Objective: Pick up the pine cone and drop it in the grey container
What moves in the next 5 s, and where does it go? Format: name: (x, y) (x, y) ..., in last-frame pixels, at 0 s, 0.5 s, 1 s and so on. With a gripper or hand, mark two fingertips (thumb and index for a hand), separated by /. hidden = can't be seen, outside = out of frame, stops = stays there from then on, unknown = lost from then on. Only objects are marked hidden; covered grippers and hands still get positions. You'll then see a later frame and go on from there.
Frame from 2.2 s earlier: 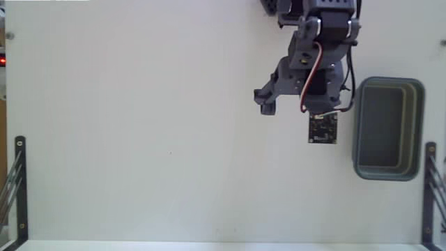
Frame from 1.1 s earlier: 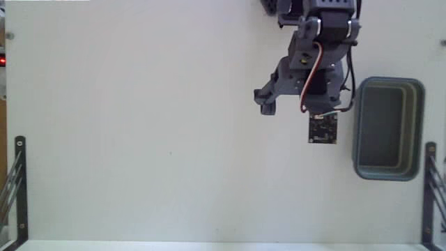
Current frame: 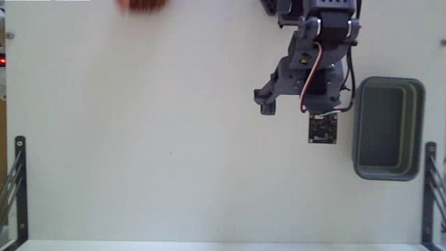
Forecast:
brown pine cone: (146, 3) (144, 27) stops
human hand: (168, 0)/(124, 8) (171, 21)/(120, 31) outside outside outside outside outside outside outside outside outside

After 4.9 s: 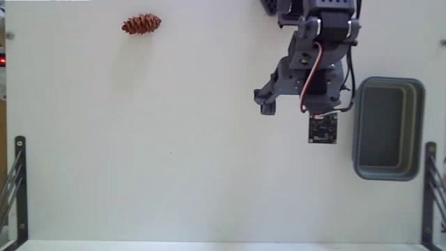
gripper: (303, 102)/(301, 45) (303, 102)/(301, 45) (303, 102)/(301, 45) (303, 102)/(301, 45) (303, 102)/(301, 45) (303, 102)/(301, 45) (303, 102)/(301, 45) (284, 100)/(293, 45) (258, 92)/(280, 42) (231, 76)/(267, 36) (210, 55)/(257, 27)

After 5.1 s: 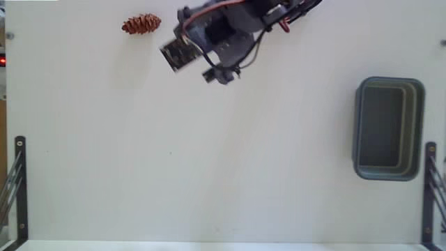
gripper: (206, 50)/(255, 24) (192, 24)/(248, 13) (188, 12)/(245, 7) (188, 12)/(245, 7) (188, 12)/(245, 7) (187, 8)/(245, 5) (186, 8)/(244, 6) (178, 11)/(236, 8) (171, 14)/(230, 11) (164, 17)/(223, 13) (157, 19)/(216, 15)

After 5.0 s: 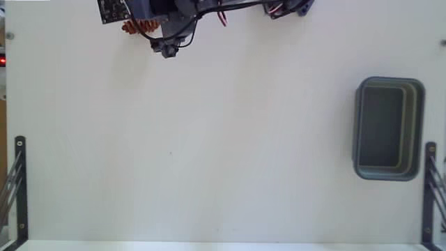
gripper: (157, 19)/(216, 15) (148, 22)/(208, 18) (140, 25)/(199, 20) (134, 26)/(194, 22) (133, 26)/(193, 22) (134, 28)/(192, 24) (137, 29)/(193, 26) (139, 30)/(194, 26) (138, 30)/(194, 26) (138, 30)/(192, 27) (138, 31)/(189, 27)

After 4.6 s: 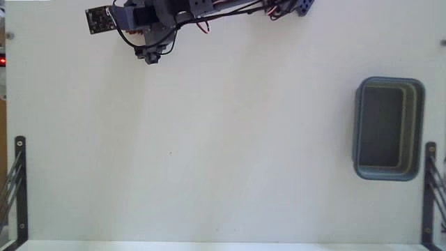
gripper: (138, 31)/(191, 27) (138, 31)/(189, 27) (138, 31)/(186, 28) (138, 31)/(183, 28) (138, 32)/(180, 29) (138, 32)/(177, 29) (137, 32)/(174, 29) (137, 32)/(171, 30) (137, 33)/(167, 30) (137, 33)/(164, 31) (137, 33)/(161, 31)

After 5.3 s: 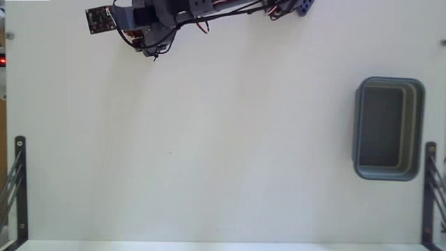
brown pine cone: (142, 28) (142, 28) (142, 29) (142, 29) (142, 29) (142, 29) (141, 28) (139, 27) (134, 24) (129, 22) (127, 22)
gripper: (136, 33)/(159, 31) (136, 33)/(156, 31) (136, 33)/(153, 32) (136, 33)/(151, 32) (136, 33)/(150, 32) (136, 33)/(150, 32) (139, 32)/(153, 31) (134, 30)/(148, 29) (127, 26)/(142, 25) (122, 24)/(138, 23) (122, 24)/(138, 23)

